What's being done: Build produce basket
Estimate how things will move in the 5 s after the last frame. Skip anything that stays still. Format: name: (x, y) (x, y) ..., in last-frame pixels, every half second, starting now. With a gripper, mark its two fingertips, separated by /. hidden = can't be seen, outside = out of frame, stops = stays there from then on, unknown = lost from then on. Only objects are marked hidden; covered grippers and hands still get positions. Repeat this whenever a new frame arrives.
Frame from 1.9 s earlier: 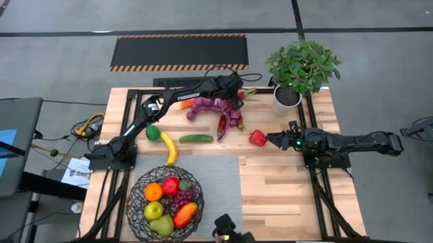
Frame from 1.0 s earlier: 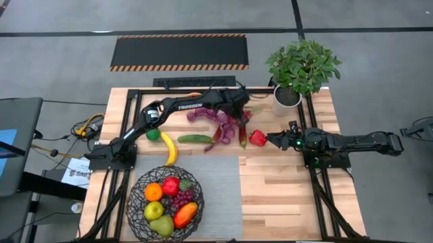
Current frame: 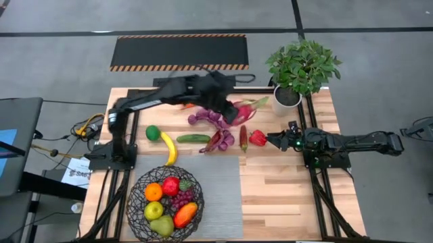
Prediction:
pink dragon fruit: (242, 112) (229, 119) (187, 97) (145, 74) (121, 80) (93, 53) (53, 26) (39, 28) (52, 22) (60, 16) (62, 13)
robot's left gripper: (234, 108)/(235, 110) (217, 111)/(217, 112) (172, 73)/(166, 76) (137, 66)/(130, 72) (123, 88)/(116, 96) (97, 52)/(96, 61) (47, 37)/(51, 46) (29, 38)/(35, 47) (45, 35)/(52, 43) (58, 19)/(68, 25) (63, 11)/(74, 17)

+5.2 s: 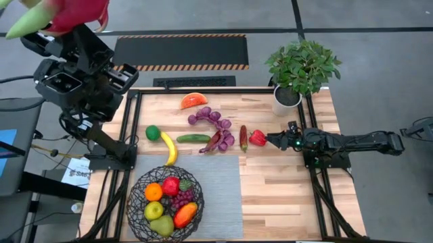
pink dragon fruit: (62, 13) (62, 14) (96, 32) (138, 55) (181, 78) (186, 134) (168, 194) (173, 202) stops
robot's left gripper: (63, 11)/(73, 16) (61, 12)/(72, 18) outside/(82, 4) (151, 10)/(157, 14) (171, 83)/(174, 85) (179, 133)/(182, 135) (166, 187)/(168, 190) (166, 196)/(169, 204) (173, 184)/(178, 197) (198, 118)/(206, 132) (201, 118)/(205, 132)

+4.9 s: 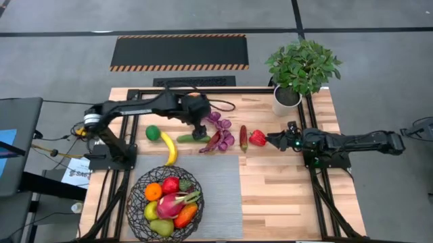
green cucumber: (194, 138) (194, 138) (194, 139) (194, 139) (195, 138) (197, 136) (184, 157) (171, 177) (159, 175) (157, 180) (155, 180)
robot's left gripper: (199, 115)/(204, 129) (198, 131)/(200, 144) (192, 135)/(193, 143) (194, 136)/(195, 139) (202, 128)/(204, 132) (198, 134)/(199, 138) (191, 165)/(193, 170) (177, 181)/(179, 187) (159, 177)/(161, 181) (154, 177)/(158, 188) (178, 143)/(186, 153)

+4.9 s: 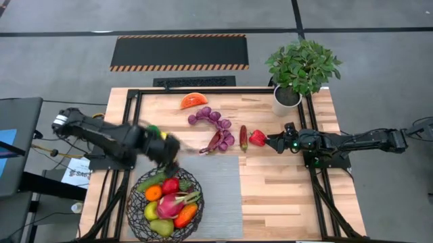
robot's left gripper: (172, 158)/(178, 169) (182, 95)/(193, 101) (179, 87)/(190, 91) (187, 91)/(195, 98) (187, 88)/(195, 96) (217, 86)/(225, 90) (204, 84)/(212, 89) (189, 83)/(198, 89) (163, 82)/(175, 88) (160, 81)/(174, 88) (159, 81)/(173, 88)
robot's right gripper: (264, 140)/(267, 136) (263, 140)/(267, 136) (263, 140)/(267, 137) (263, 139)/(268, 136) (263, 139)/(268, 136) (263, 137)/(267, 134) (254, 123)/(261, 117) (217, 124)/(224, 113) (203, 116)/(208, 104) (198, 94)/(205, 84) (209, 109)/(212, 104)

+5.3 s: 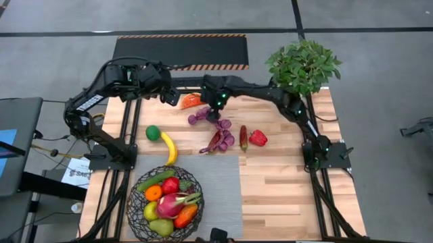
string of purple onions: (214, 126) (214, 117) (213, 105) (209, 97) (205, 90) (202, 83) (218, 84) (231, 99) (235, 116) (238, 130) (246, 145)
orange fruit wedge: (194, 101) (194, 101) (194, 101) (189, 104) (184, 108) (180, 112) stops
robot's left gripper: (159, 81)/(173, 88) (160, 83)/(173, 90) (159, 82)/(173, 90) (157, 80)/(171, 87) (157, 79)/(171, 86) (156, 78)/(170, 86) (153, 72)/(166, 77) (176, 96)/(187, 98) (164, 102)/(175, 102) (170, 105)/(180, 106) (170, 108)/(183, 109)
robot's right gripper: (207, 119)/(211, 109) (215, 122)/(218, 115) (213, 101)/(215, 96) (206, 57)/(210, 53) (205, 68)/(207, 63) (199, 80)/(201, 74) (214, 71)/(216, 65) (231, 94)/(232, 87) (229, 102)/(230, 95) (235, 128)/(236, 122) (239, 142)/(241, 134)

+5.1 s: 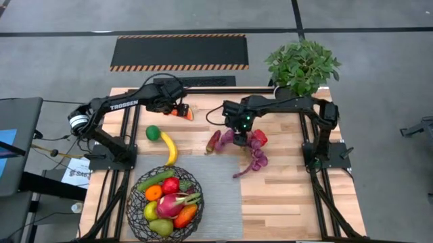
robot's left gripper: (165, 109)/(179, 112) (153, 101)/(164, 102) (152, 101)/(161, 102) (152, 101)/(161, 102) (176, 90)/(176, 90) (193, 88)/(193, 88) (168, 99)/(168, 99) (177, 111)/(177, 111) (191, 123)/(191, 123) (187, 107)/(187, 107) (195, 116)/(195, 116)
robot's right gripper: (237, 142)/(239, 133) (213, 128)/(217, 119) (187, 112)/(192, 104) (186, 115)/(192, 108) (208, 99)/(210, 94) (240, 96)/(241, 95) (250, 94)/(251, 94) (248, 103)/(248, 103) (249, 106)/(249, 106) stops

